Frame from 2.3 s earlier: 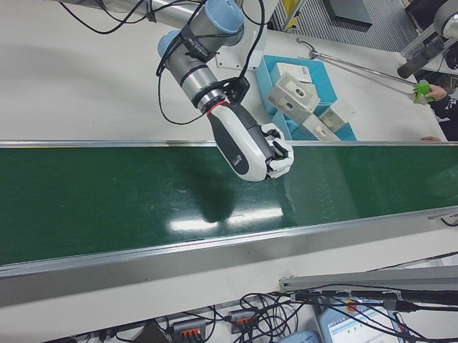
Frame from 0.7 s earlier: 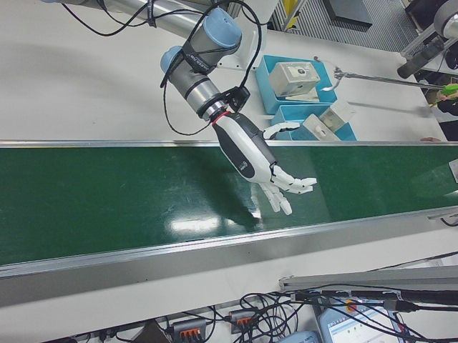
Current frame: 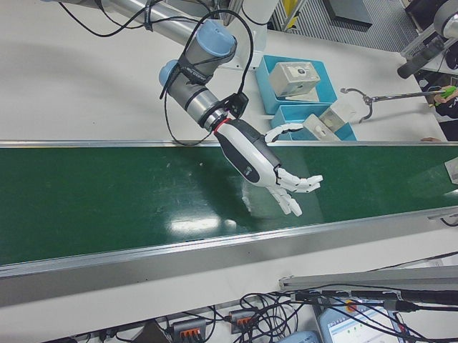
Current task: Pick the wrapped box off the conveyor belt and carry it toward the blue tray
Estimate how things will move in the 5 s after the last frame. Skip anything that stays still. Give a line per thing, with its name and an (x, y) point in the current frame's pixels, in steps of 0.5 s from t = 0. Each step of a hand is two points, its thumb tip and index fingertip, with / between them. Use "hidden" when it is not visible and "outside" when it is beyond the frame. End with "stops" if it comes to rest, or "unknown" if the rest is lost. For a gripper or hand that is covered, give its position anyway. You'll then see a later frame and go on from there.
plastic-wrapped white box: (457, 161) (457, 162) (457, 163) (457, 163) (456, 164) (451, 164) (446, 165) (440, 166) (434, 166) (428, 166) (423, 166)
reacher tool with green handle: (401, 98) (400, 88) (392, 75) (383, 71) (376, 75) (386, 94) (397, 114) (389, 114) (387, 106) (387, 96) (388, 85)
small white carton: (336, 117) (347, 96) (340, 70) (327, 59) (318, 60) (317, 60) (317, 61) (317, 61) (316, 61) stops
small white carton: (319, 132) (319, 132) (319, 132) (319, 132) (319, 132) (319, 132) (319, 132) (316, 133) (318, 119) (321, 100) (325, 82)
white five-fingered robot hand: (303, 126)/(322, 178) (301, 132)/(319, 178) (298, 126)/(318, 180) (297, 120)/(318, 182) (298, 119)/(318, 185) (299, 121)/(317, 184) (300, 124)/(317, 183) (300, 124)/(318, 181) (302, 124)/(320, 178) (305, 124)/(323, 174) (308, 124)/(325, 170)
human hand on the right: (440, 91)/(437, 100) (439, 90)/(435, 100) (435, 88)/(432, 97) (430, 90)/(425, 97) (422, 94)/(417, 101) (439, 97)/(435, 105) (455, 101)/(454, 108) (454, 97)/(452, 105) (449, 95)/(446, 104) (443, 94)/(439, 103) (437, 94)/(433, 103)

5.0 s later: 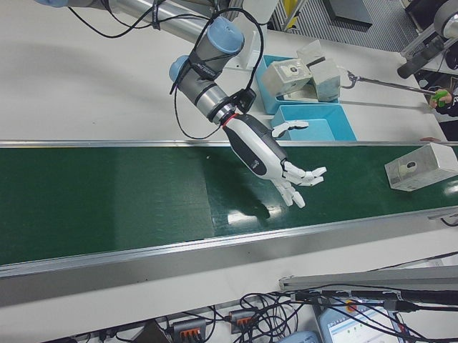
plastic-wrapped white box: (422, 166) (415, 167) (409, 167) (402, 167) (394, 168) (387, 169) (380, 169) (372, 169) (364, 169) (355, 170) (347, 170)
blue plastic tray: (296, 84) (319, 86) (342, 88) (361, 89) (375, 90) (388, 92) (394, 88) (397, 82) (393, 79) (374, 80) (354, 80)
reacher tool with green handle: (388, 84) (408, 85) (428, 87) (443, 83) (450, 73) (456, 63) (457, 60) (457, 58) (450, 60) (429, 69) (407, 77)
small white carton: (286, 77) (310, 79) (334, 80) (355, 82) (371, 84) (387, 87) (393, 96) (397, 107) (399, 114) stops
small white carton: (313, 61) (337, 64) (360, 67) (381, 70) (395, 72) (410, 75) (417, 89) (422, 106) (425, 118) stops
small white carton: (325, 81) (347, 83) (370, 86) (389, 89) (402, 90) (416, 92) (415, 105) (410, 121) (406, 131) stops
small white carton: (295, 84) (317, 86) (340, 88) (359, 89) (374, 91) (388, 93) hidden hidden hidden hidden hidden
white five-fingered robot hand: (308, 124)/(326, 169) (311, 123)/(328, 172) (313, 122)/(330, 175) (314, 123)/(330, 178) (312, 129)/(328, 182) (311, 135)/(326, 185) (311, 136)/(327, 184) (312, 135)/(329, 182) (312, 135)/(330, 181) (310, 136)/(327, 182) (309, 138)/(325, 183)
human hand on the right: (437, 94)/(432, 103) outside outside outside outside outside outside outside outside outside (450, 71)/(448, 82)
human hand on the left: (429, 138)/(420, 139) (431, 137)/(422, 139) (433, 137)/(423, 138) (433, 131)/(425, 133) (432, 117)/(426, 121) (430, 103)/(426, 109) (428, 95)/(423, 102) (425, 89)/(419, 96) (425, 90)/(418, 97) (430, 105)/(423, 112) (436, 120)/(429, 127)

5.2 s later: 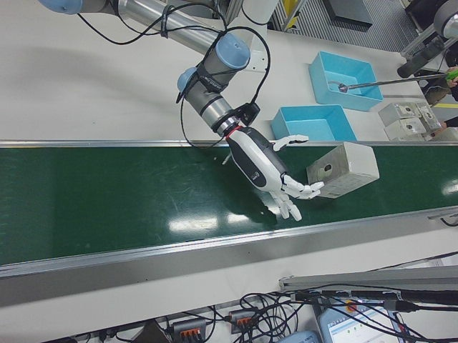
plastic-wrapped white box: (343, 170) (335, 170) (326, 171) (318, 169) (313, 162) (309, 155) (309, 144) (329, 117) (350, 90) (356, 89) (360, 89)
blue plastic tray: (346, 81) (330, 83) (314, 84) (301, 86) stops
reacher tool with green handle: (397, 81) (390, 73) (383, 65) (377, 59) (373, 63) (369, 66) (365, 69) stops
white five-fingered robot hand: (308, 139)/(323, 184) (308, 138)/(324, 183) (309, 138)/(324, 183) (308, 138)/(323, 181) (303, 135)/(319, 173) (298, 133)/(315, 164) (297, 128)/(316, 153) (318, 104)/(337, 127) (338, 80)/(359, 101) (349, 76)/(376, 102) (356, 74)/(387, 104)
human hand on the right: (450, 71)/(448, 82) (442, 78)/(439, 87) (433, 84)/(429, 91) (427, 89)/(421, 95) outside outside outside outside outside outside outside

